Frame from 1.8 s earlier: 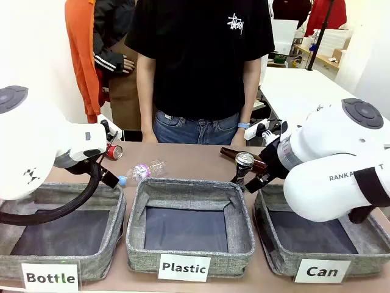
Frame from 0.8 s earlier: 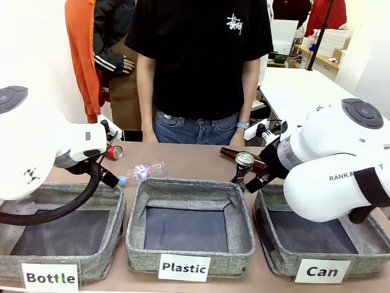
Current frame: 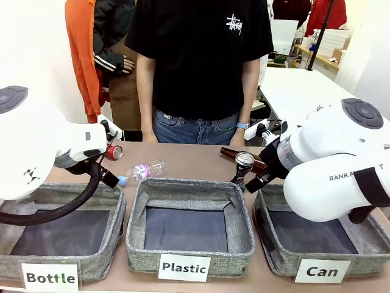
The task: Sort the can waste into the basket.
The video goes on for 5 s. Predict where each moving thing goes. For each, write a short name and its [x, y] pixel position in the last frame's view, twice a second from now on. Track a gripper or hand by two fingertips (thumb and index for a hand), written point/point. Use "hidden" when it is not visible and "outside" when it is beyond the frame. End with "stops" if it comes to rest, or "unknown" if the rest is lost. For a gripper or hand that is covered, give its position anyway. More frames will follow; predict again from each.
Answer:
hand on the right: [231, 150]/[236, 155] [230, 150]/[236, 155] [230, 150]/[236, 155] [229, 150]/[235, 155] [229, 150]/[234, 155] [229, 150]/[234, 155] [229, 149]/[234, 155] [229, 149]/[235, 155] [230, 148]/[236, 155] [233, 145]/[243, 156] [237, 147]/[246, 161]
robot's left gripper: [115, 186]/[93, 172] [101, 179]/[78, 162] [83, 161]/[55, 144] [85, 169]/[58, 151] [84, 168]/[58, 151] [92, 157]/[69, 141] outside outside outside outside outside
robot's right gripper: [268, 174]/[248, 189] [280, 175]/[258, 187] [314, 170]/[287, 169] [305, 175]/[280, 176] [306, 174]/[280, 176] [323, 177]/[298, 175] outside outside outside stops

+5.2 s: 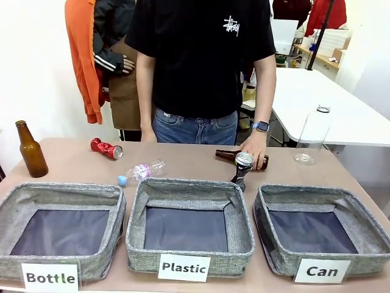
dark brown glass bottle: [245, 159] [214, 131] [197, 122] [151, 143] [97, 185] [82, 224] [77, 222] [54, 230] [41, 235] [37, 237] [35, 237]
hand on the left: [156, 146]/[151, 153] [178, 135]/[176, 142] [194, 117]/[192, 135] [160, 137]/[143, 149] [111, 173]/[87, 183] [87, 200]/[74, 216] [135, 132]/[128, 138] [165, 142]/[160, 145] [155, 145]/[150, 150] [155, 142]/[150, 148] [167, 132]/[164, 139]
hand on the right: [238, 151]/[247, 164] [212, 125]/[208, 139] [200, 113]/[197, 134] [212, 130]/[210, 137] [231, 146]/[235, 150] [230, 145]/[234, 149] [238, 148]/[243, 153] [246, 147]/[252, 153] [229, 147]/[234, 153] [221, 148]/[227, 154] [221, 149]/[227, 155]
robot's left gripper: [2, 133]/outside [70, 123]/[46, 128] [80, 121]/[55, 125] [90, 117]/[65, 121] outside outside outside [27, 105]/[2, 106] [104, 118]/[77, 111] [123, 128]/[101, 121] [117, 138]/[97, 133]

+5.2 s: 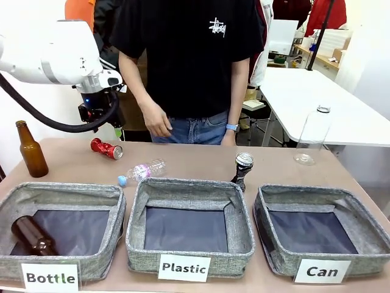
small plastic bottle with blue cap: [143, 172] [143, 172] [154, 163] [165, 155] [175, 147] [178, 174] [180, 213] [181, 236] [177, 235] [172, 232] [172, 232]
hand on the left: [171, 129]/[169, 136] [161, 166]/[135, 172] [164, 154]/[144, 171] [169, 144]/[153, 168] [176, 136]/[161, 164] [178, 142]/[161, 164] [181, 139]/[178, 149] [173, 140]/[173, 144] [156, 146]/[150, 151] [152, 145]/[147, 151] [149, 145]/[144, 150]
hand on the right: [221, 149]/[227, 155] [230, 148]/[236, 154] [233, 148]/[239, 154] [235, 148]/[240, 154] [235, 148]/[241, 154] [235, 148]/[240, 154] [234, 148]/[239, 154] [230, 148]/[236, 154] [224, 148]/[230, 154] stops
robot's left gripper: [119, 137]/[98, 132] [103, 129]/[82, 125] [25, 163]/[14, 152] [4, 167]/outside [11, 163]/[3, 159] [31, 142]/[23, 142] [69, 133]/[56, 131] [65, 136]/[52, 132] [109, 138]/[94, 127] [121, 136]/[100, 131] [123, 130]/[101, 128]

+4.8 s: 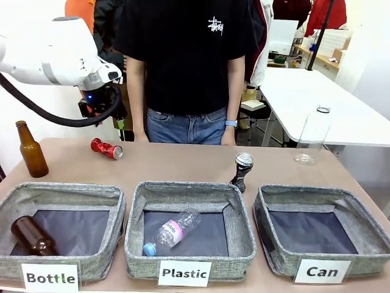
large clear plastic bottle: [313, 136] [313, 136] [313, 136] [313, 136] [313, 136] [313, 136] [290, 132] [244, 118] [213, 123] [210, 170] [205, 202]
crushed red can: [107, 149] [107, 149] [107, 149] [107, 149] [107, 149] [107, 149] [107, 149] [106, 149] [105, 150] [103, 146] [98, 134]
hand on the left: [148, 145]/[143, 150] [150, 145]/[145, 151] [155, 145]/[150, 151] [161, 145]/[156, 151] [166, 146]/[160, 152] [168, 146]/[162, 152] [169, 146]/[163, 152] [168, 146]/[162, 152] [166, 145]/[160, 151] [163, 143]/[158, 149] [162, 143]/[157, 149]
hand on the right: [221, 147]/[227, 153] [222, 147]/[228, 153] [230, 146]/[236, 151] [239, 145]/[244, 147] [278, 125]/[294, 128] [313, 142]/[333, 126] [292, 126]/[304, 136] [257, 115]/[251, 135] [226, 124]/[213, 145] [226, 156]/[215, 185] [228, 171]/[221, 200]
robot's left gripper: [122, 129]/[99, 126] [124, 132]/[103, 129] [106, 132]/[99, 122] [91, 135]/[104, 123] [99, 139]/[115, 129] [97, 150]/[114, 141] [97, 158]/[113, 150] [105, 156]/[113, 153] [106, 156]/[108, 155] [102, 156]/[110, 153] [99, 145]/[106, 141]

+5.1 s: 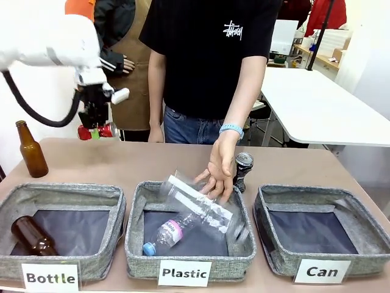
small plastic bottle with blue cap: [172, 232] [189, 216] stops
large clear plastic bottle: [204, 209] [194, 244] stops
crushed red can: [97, 131] [74, 123] [73, 127] [78, 127] [146, 134] [233, 151] [308, 170] [313, 189] [307, 205] [297, 225] [297, 225]
amber glass bottle: [32, 151] [32, 151] [32, 151] [32, 151] [32, 151] [32, 151] [32, 151] [32, 151] [32, 151] [32, 151] [46, 150]
hand on the left: [162, 143]/[157, 149] [163, 143]/[158, 150] [163, 145]/[158, 151] [157, 145]/[152, 151] [153, 145]/[147, 151] [150, 145]/[144, 151] [147, 145]/[142, 150] [130, 142]/[122, 145] [90, 139]/[77, 138] [51, 149]/[37, 141] [53, 158]/[42, 147]
hand on the right: [229, 175]/[222, 203] [230, 165]/[219, 193] [213, 138]/[205, 150] [225, 139]/[227, 145] [228, 147]/[233, 154] [224, 148]/[229, 154] [225, 148]/[231, 154] [227, 148]/[232, 154] [230, 148]/[235, 154] stops
robot's left gripper: [97, 140]/[104, 136] [77, 129]/[86, 129] [79, 130]/[87, 128] [72, 131]/[81, 129] [145, 144]/[152, 136] [255, 152]/[258, 140] [309, 185]/[312, 171] [319, 204]/[321, 190] [317, 207]/[320, 185] [316, 208]/[320, 180] [300, 198]/[296, 175]

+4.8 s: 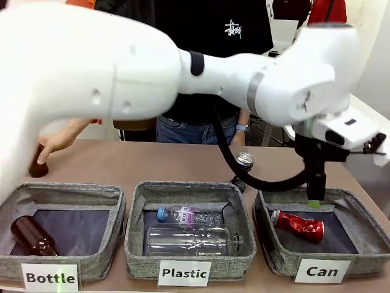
amber glass bottle: [32, 151] [68, 147] [105, 142] [132, 140] [105, 179] [84, 217] [79, 223] [67, 227] [62, 229] stops
hand on the left: [40, 162]/[26, 146] [72, 151]/[65, 147] [103, 140]/[104, 148] [129, 132]/[129, 151] [113, 168]/[95, 186] [97, 205]/[73, 220] [100, 190]/[74, 202] [127, 145]/[115, 146] [152, 141]/[147, 145] [154, 145]/[149, 150] [158, 145]/[153, 151]
hand on the right: [231, 148]/[236, 154] [230, 149]/[235, 155] [228, 149]/[234, 155] [227, 149]/[233, 155] [229, 149]/[235, 155] [231, 148]/[236, 154] [231, 148]/[236, 154] [228, 148]/[233, 154] [221, 148]/[227, 154] [224, 148]/[229, 154] [230, 149]/[235, 155]
robot's left gripper: [313, 206]/[313, 179] [255, 169]/[253, 155] [154, 129]/[153, 126] [58, 114]/[65, 129] [10, 127]/[17, 153] outside outside outside [48, 120]/[36, 142] [80, 130]/[63, 147] [75, 130]/[59, 147]
robot's right gripper: outside outside outside outside outside outside outside outside outside outside [362, 164]/[365, 151]

